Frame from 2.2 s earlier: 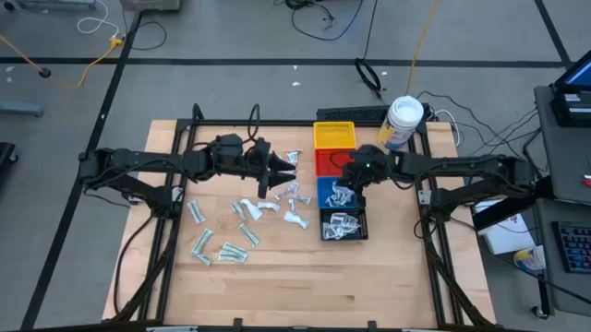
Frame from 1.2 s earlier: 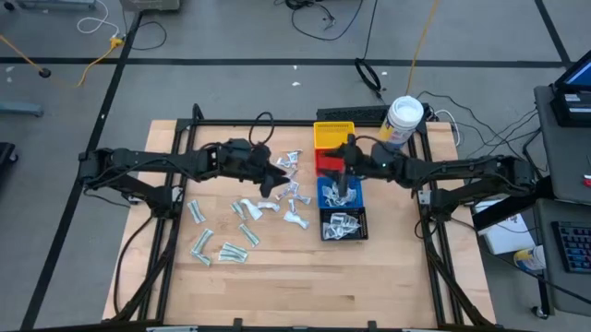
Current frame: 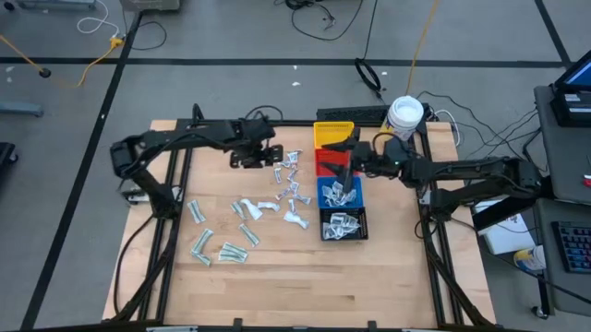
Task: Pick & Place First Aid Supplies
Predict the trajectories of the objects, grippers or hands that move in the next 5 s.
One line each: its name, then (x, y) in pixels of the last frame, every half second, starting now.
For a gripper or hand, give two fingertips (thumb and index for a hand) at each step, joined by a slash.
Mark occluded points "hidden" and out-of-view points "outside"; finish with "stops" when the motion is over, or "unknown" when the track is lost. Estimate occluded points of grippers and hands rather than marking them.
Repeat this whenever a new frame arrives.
small white ointment packet: (278, 175) (278, 175) (278, 175) (277, 177) hidden (295, 155) (292, 158) (296, 157) (309, 152) (317, 145) (319, 132)
robot's left gripper: (262, 167)/(272, 165) (268, 179)/(278, 177) (270, 178)/(278, 177) (275, 185)/(276, 185) (287, 169)/(287, 169) (303, 157)/(303, 157) (291, 163)/(291, 163) (300, 161)/(300, 161) (316, 154)/(316, 154) (317, 155)/(317, 155) (314, 155)/(314, 160)
robot's right gripper: (318, 161)/(321, 147) (337, 153)/(340, 139) (336, 156)/(339, 142) (336, 157)/(339, 142) (336, 154)/(338, 143) (335, 153)/(336, 143) (316, 146)/(318, 136) (312, 149)/(315, 139) (311, 158)/(312, 146) (312, 152)/(312, 151) (316, 151)/(316, 151)

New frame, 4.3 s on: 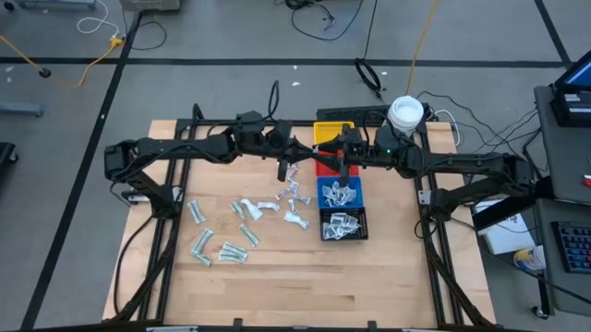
small white ointment packet: (316, 149) (318, 137) (321, 125) hidden hidden hidden hidden (331, 135) stops
robot's left gripper: (317, 154)/(317, 154) (316, 155)/(316, 157) (311, 162)/(310, 168) (309, 166)/(308, 172) (307, 170)/(306, 175) (303, 173)/(303, 177) (278, 176)/(285, 181) (277, 177)/(284, 185) (279, 189)/(285, 197) (279, 197)/(280, 199) (291, 176)/(291, 176)
robot's right gripper: (311, 156)/(312, 148) (313, 153)/(313, 153) (321, 132)/(321, 132) (329, 119)/(329, 119) (328, 130)/(328, 128) (323, 132)/(327, 121) (315, 125)/(320, 113) (323, 111)/(329, 99) (319, 118)/(324, 105) stops

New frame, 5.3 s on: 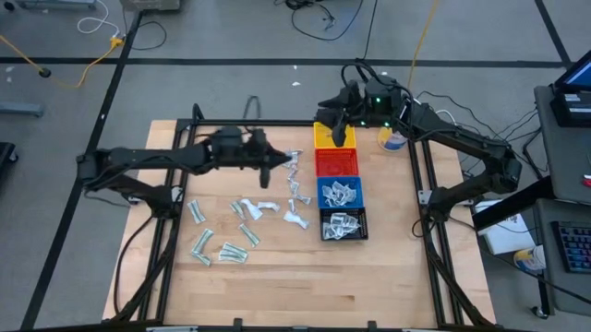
small white ointment packet: (288, 156) (292, 147) (296, 137) (303, 137) (309, 134) hidden hidden hidden hidden (335, 135) (335, 135)
human hand: outside outside outside outside outside outside outside (363, 315)/(370, 302) (358, 308)/(364, 294) (353, 315)/(358, 300) outside
robot's left gripper: (293, 159)/(293, 159) (283, 147)/(283, 147) (297, 140)/(297, 140) (308, 142)/(308, 142) (307, 139)/(308, 142) (303, 145)/(303, 152) (302, 142)/(302, 149) (302, 141)/(302, 149) (301, 144)/(301, 151) (300, 147)/(300, 154) (298, 149)/(299, 155)
robot's right gripper: (314, 117)/(319, 105) (306, 137)/(306, 125) (300, 139)/(300, 127) (300, 138)/(300, 131) (302, 131)/(302, 131) (319, 113)/(319, 113) (329, 92)/(329, 92) (327, 120)/(327, 120) (332, 132)/(332, 129) (326, 129)/(330, 119) (310, 112)/(315, 100)

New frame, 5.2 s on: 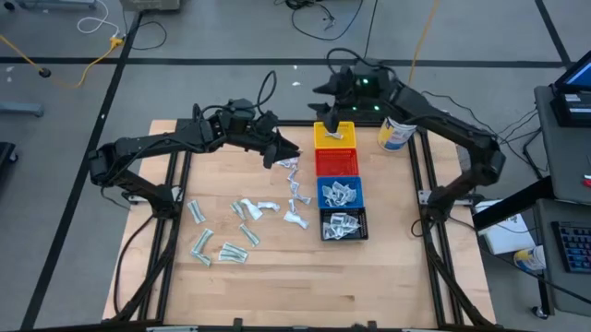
small white ointment packet: (302, 198) (302, 198) (302, 198) (302, 198) hidden hidden hidden (305, 142) (300, 128) (300, 113) (302, 117)
robot's left gripper: (298, 149)/(299, 155) (287, 164)/(287, 173) (282, 167)/(282, 177) (294, 180)/(293, 190) (302, 190)/(299, 200) (302, 199)/(300, 204) (303, 191)/(303, 192) (311, 153)/(311, 153) (298, 133)/(298, 133) (303, 117)/(303, 117) (305, 122)/(305, 122)
robot's right gripper: (309, 105)/(314, 92) (309, 109)/(313, 95) (316, 89)/(321, 75) (325, 84)/(331, 69) (325, 84)/(331, 69) (325, 85)/(331, 69) (325, 85)/(331, 69) (325, 84)/(331, 68) (319, 110)/(321, 96) (305, 117)/(306, 102) (299, 121)/(300, 110)

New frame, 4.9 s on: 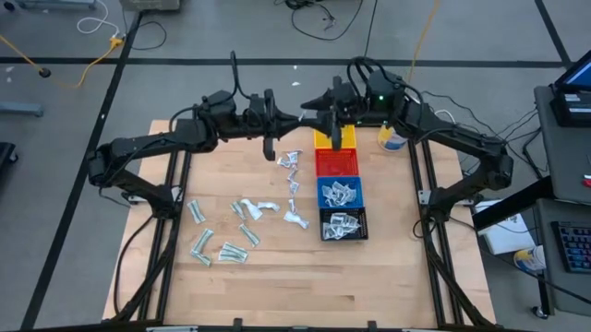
small white ointment packet: (302, 116) (302, 118) hidden hidden hidden hidden hidden (322, 137) (324, 137) (324, 137) hidden
robot's left gripper: (305, 121)/(305, 121) (305, 121)/(305, 122) (305, 123)/(304, 132) (305, 123)/(304, 133) (305, 125)/(303, 135) (305, 126)/(303, 136) (305, 126)/(303, 136) (305, 128)/(303, 137) (304, 129)/(302, 138) (304, 124)/(303, 134) (296, 118)/(297, 126)
robot's right gripper: (300, 121)/(301, 107) (299, 118)/(299, 117) (314, 118)/(314, 118) (327, 136)/(327, 136) (331, 154)/(331, 154) (335, 135)/(335, 135) (331, 133)/(331, 133) (326, 137)/(326, 132) (317, 127)/(319, 117) (305, 141)/(305, 129) (301, 158)/(300, 145)

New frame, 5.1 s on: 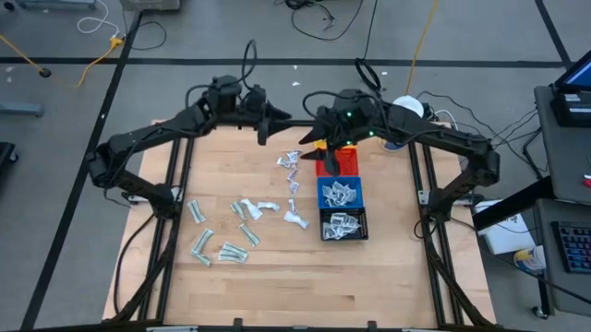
small white ointment packet: (284, 163) (284, 163) (284, 163) hidden hidden hidden hidden hidden (297, 139) stops
robot's left gripper: (291, 117)/(293, 125) (278, 117)/(278, 126) (275, 131)/(273, 143) (279, 155)/(277, 166) (280, 162)/(278, 173) (282, 163)/(279, 171) (280, 173)/(280, 174) (299, 147)/(299, 147) (299, 136)/(299, 136) (302, 144)/(302, 144) (303, 145)/(303, 145)
robot's right gripper: (301, 157)/(300, 145) (301, 156)/(299, 144) (308, 153)/(306, 140) (310, 153)/(308, 140) (310, 154)/(309, 141) (310, 155)/(309, 144) (309, 158)/(308, 146) (308, 152)/(306, 139) (306, 137)/(307, 125) (302, 146)/(303, 129) (296, 145)/(296, 136)

